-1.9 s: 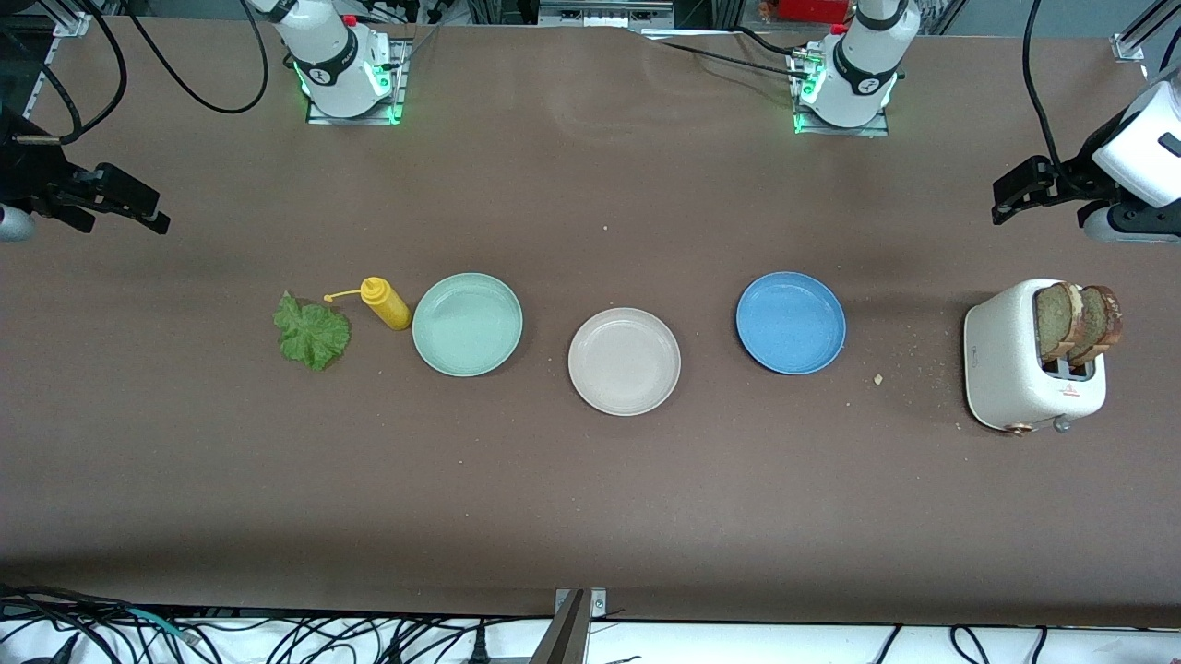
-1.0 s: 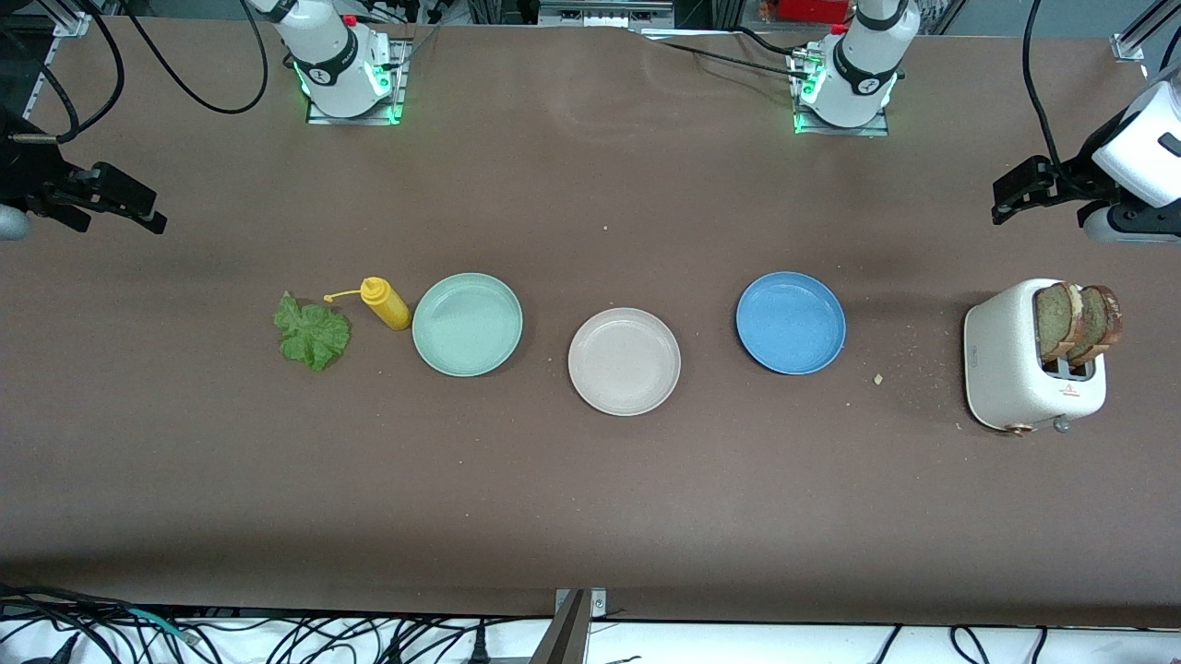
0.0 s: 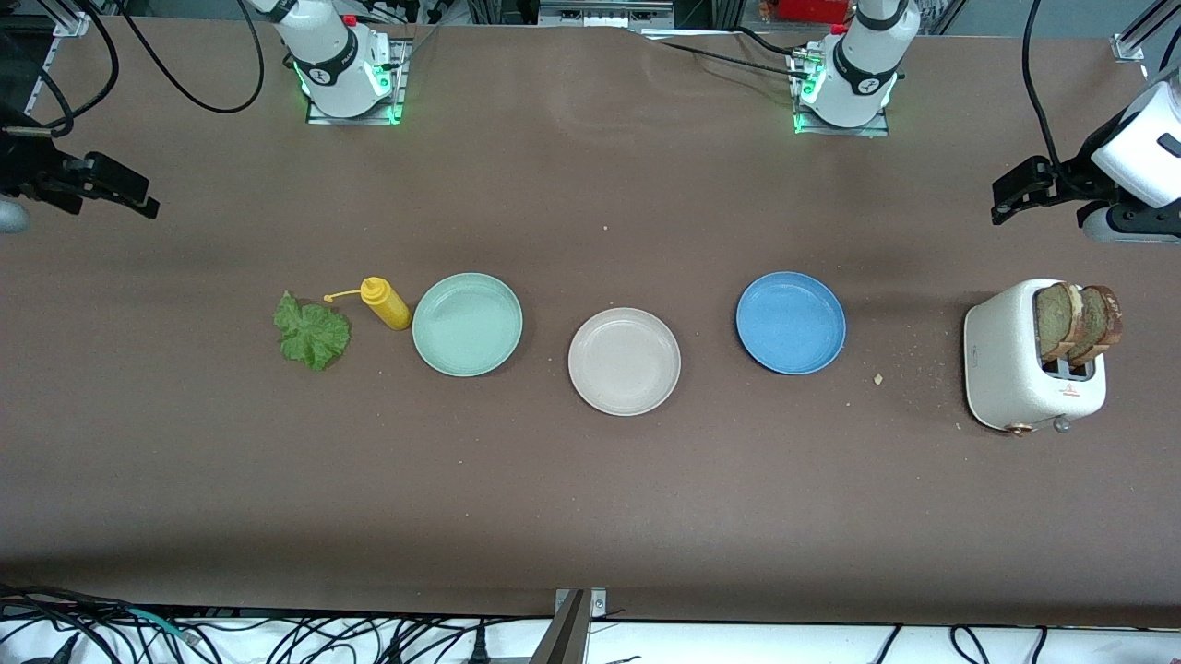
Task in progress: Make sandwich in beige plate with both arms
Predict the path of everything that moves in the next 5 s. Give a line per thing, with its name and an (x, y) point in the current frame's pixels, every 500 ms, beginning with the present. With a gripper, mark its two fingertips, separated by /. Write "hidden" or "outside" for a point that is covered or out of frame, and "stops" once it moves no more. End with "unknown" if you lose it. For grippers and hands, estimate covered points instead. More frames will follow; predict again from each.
robot's left gripper: (996, 216)/(1076, 219) (996, 216)/(1076, 219) (996, 216)/(1076, 219) (996, 217)/(1075, 219) (996, 217)/(1075, 219) (1000, 217)/(1078, 219) (1012, 220)/(1091, 222) (1033, 237)/(1111, 240) (1053, 263)/(1129, 270) (1049, 283)/(1119, 291) (1040, 294)/(1104, 302)

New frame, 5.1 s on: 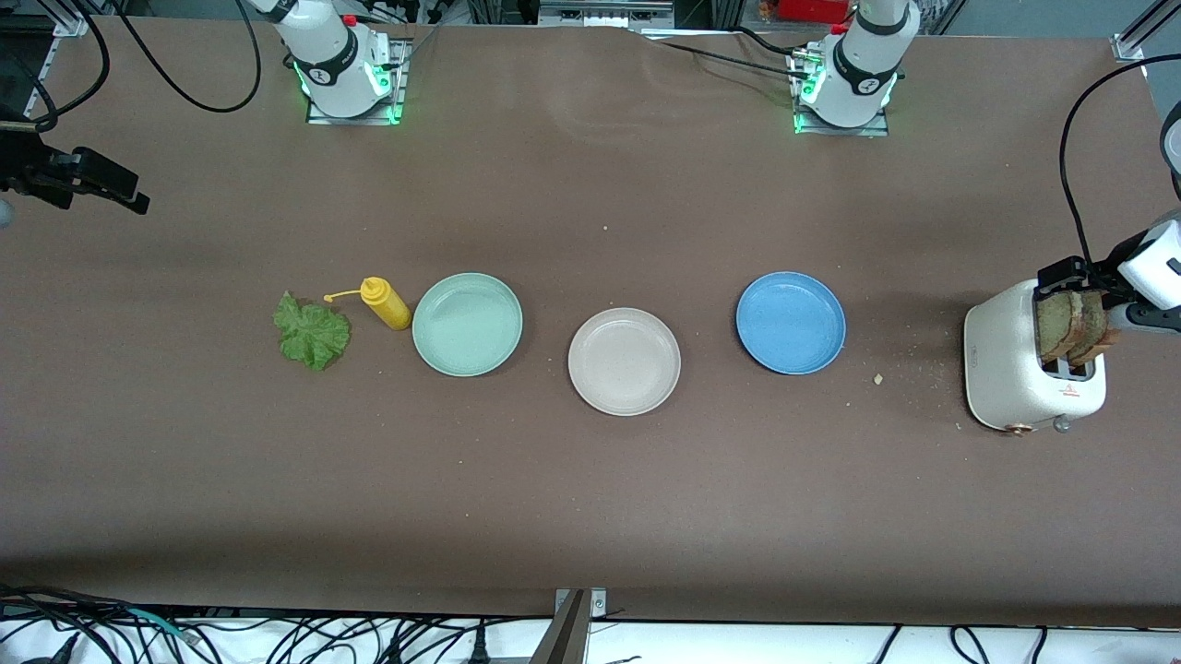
bread slice: (1054, 325) (1054, 325) (1054, 325) (1054, 325) (1061, 326) (1044, 326) (1013, 326) (905, 324) (780, 312) (701, 318) (638, 338)
robot's left gripper: (1038, 295)/(1101, 302) (1028, 305)/(1088, 312) (1025, 310)/(1078, 316) (1047, 314)/(1057, 315) (1064, 318)/(1072, 318) (1117, 312)/(1123, 313) (1062, 309)/(1069, 310) (929, 314)/(934, 317) (786, 305)/(790, 306) (700, 295)/(704, 296) (648, 332)/(652, 333)
robot's right gripper: (72, 202)/(143, 207) (72, 202)/(142, 207) (71, 202)/(142, 207) (71, 202)/(142, 207) (71, 202)/(142, 207) (71, 202)/(142, 207) (72, 201)/(143, 206) (70, 203)/(141, 208) (89, 218)/(157, 223) (93, 219)/(161, 224) (101, 222)/(168, 226)

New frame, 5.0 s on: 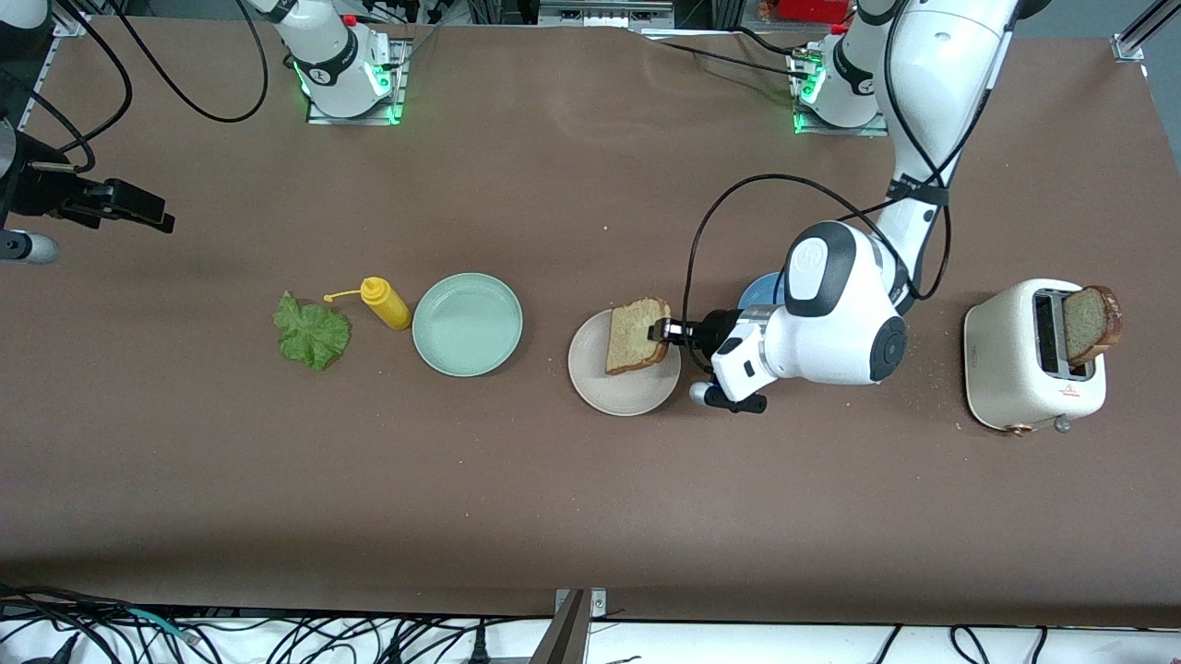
bread slice: (638, 338) (620, 343) (606, 347) (611, 348) (616, 349) stops
robot's left gripper: (648, 332)/(652, 333) (622, 338)/(626, 338) (614, 341)/(617, 342) (613, 340)/(621, 341) (609, 340)/(644, 344) (621, 346)/(659, 349) (657, 358)/(697, 362) (739, 364)/(784, 371) (824, 359)/(874, 365) (913, 344)/(968, 346) (1011, 314)/(1074, 316)
robot's right gripper: (101, 222)/(168, 226) (127, 239)/(192, 240) (119, 247)/(188, 247) (117, 251)/(187, 250) (117, 251)/(187, 250) (118, 251)/(187, 250) (118, 251)/(187, 250) (118, 252)/(187, 250) (118, 252)/(188, 250) (128, 282)/(193, 263) (171, 304)/(212, 261)

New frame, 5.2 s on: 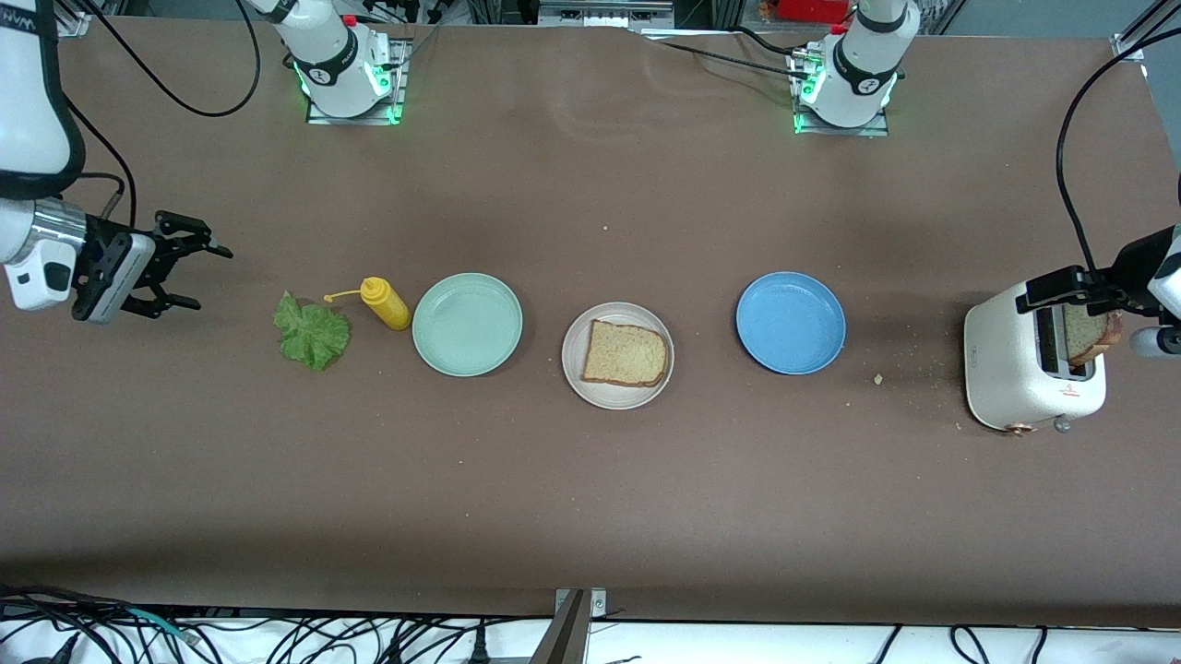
yellow mustard bottle: (386, 303) (386, 303) (386, 303) (386, 303) (386, 303) (387, 303) (380, 316) (381, 330) (458, 344) (501, 339) (517, 322)
robot's left gripper: (1020, 305)/(1085, 307) (1004, 295)/(1072, 301) stops
robot's right gripper: (197, 303)/(227, 256) (264, 322)/(278, 274) (329, 325)/(334, 277) (369, 330)/(368, 282) (385, 330)/(382, 283) (398, 319)/(396, 290) (392, 317)/(391, 309) (381, 326)/(381, 323) (452, 341)/(452, 338) (495, 332)/(496, 329) (504, 321)/(505, 318)

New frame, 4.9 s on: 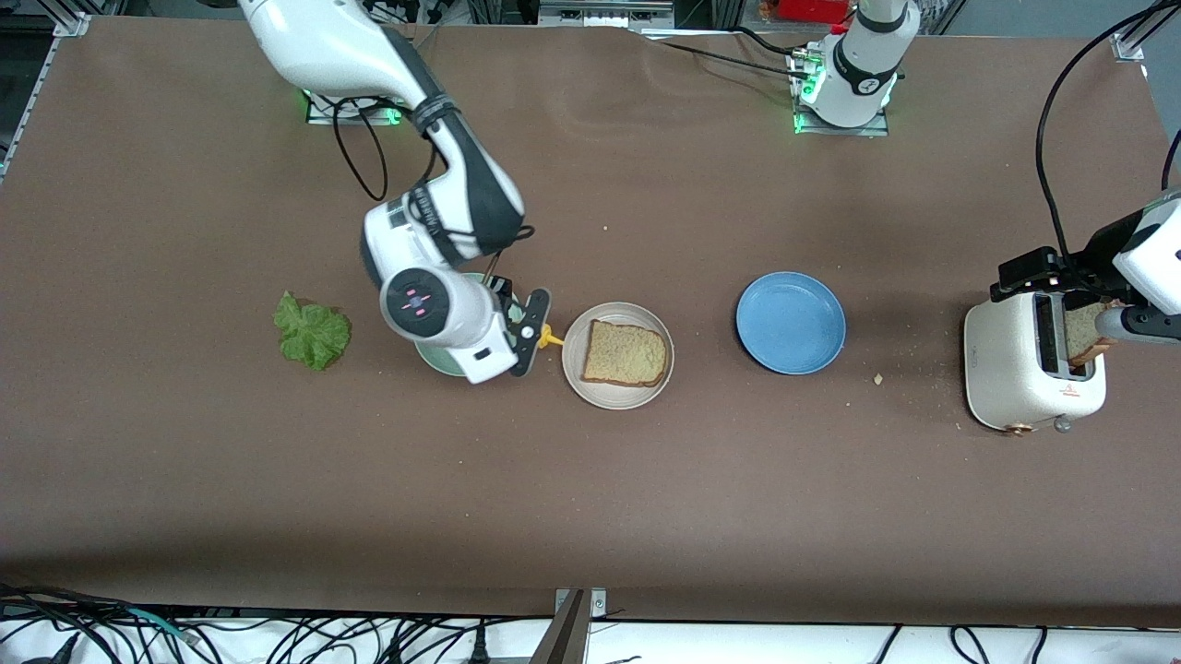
yellow mustard bottle: (519, 328) (514, 309) (519, 304) (521, 313) (507, 324) (468, 322) (427, 311) (386, 300) (370, 296) (375, 297) (380, 299)
robot's right gripper: (502, 325)/(503, 322) (507, 313)/(508, 311) (505, 309)/(506, 307) (509, 313)/(510, 310) (495, 323)/(496, 320) (431, 327)/(431, 324) (387, 314)/(386, 311) (372, 294)/(371, 292) (382, 292)/(381, 289) (383, 306)/(377, 286) (355, 326)/(338, 281)

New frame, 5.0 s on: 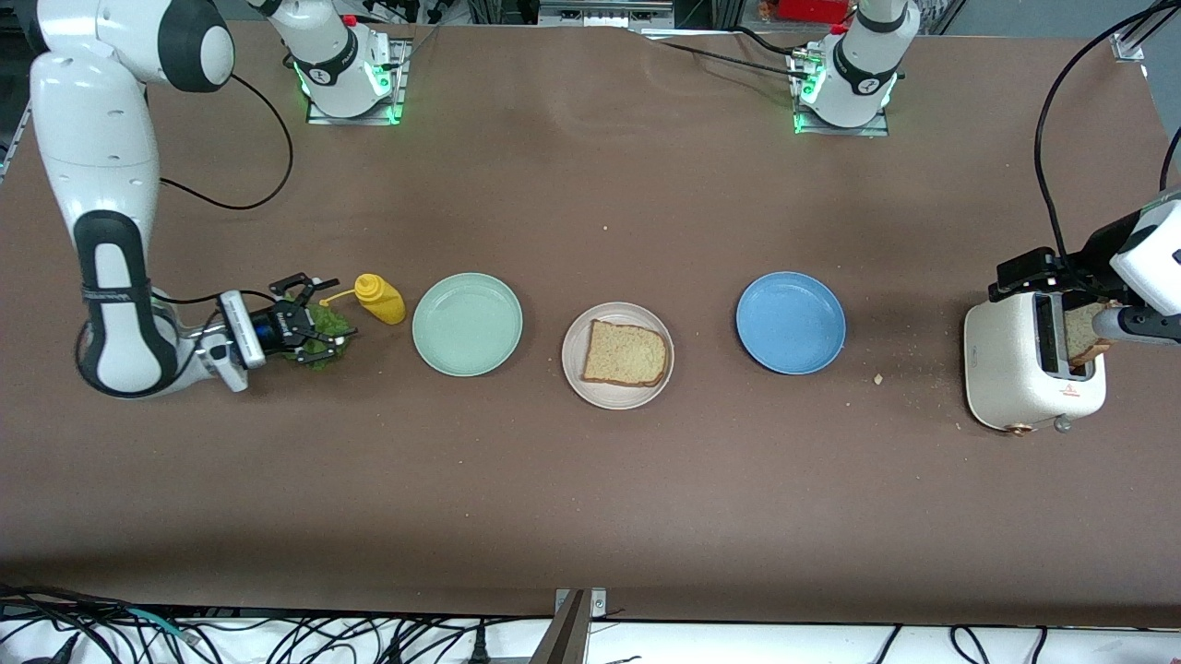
green lettuce leaf: (312, 332) (312, 332) (312, 332) (312, 332) (312, 332) (306, 329) (295, 329) (283, 332) (273, 324) (365, 296) (526, 303)
robot's left gripper: (993, 293)/(1061, 301) (993, 293)/(1061, 301) (993, 293)/(1060, 301) (996, 294)/(1065, 302) (1011, 305)/(1082, 311) (1058, 312)/(1132, 318) (1086, 319)/(1157, 328) (1093, 327)/(1159, 335) (1074, 328)/(1134, 336) (1090, 328)/(1117, 333) (1106, 331)/(1112, 332)
robot's right gripper: (355, 326)/(338, 281) (295, 333)/(284, 285) (255, 344)/(262, 299) (262, 365)/(285, 324) (275, 344)/(302, 307) (287, 333)/(303, 312) (293, 325)/(298, 318) (276, 335)/(280, 330) (244, 322)/(249, 316) (360, 297)/(365, 291) (500, 310)/(505, 304)

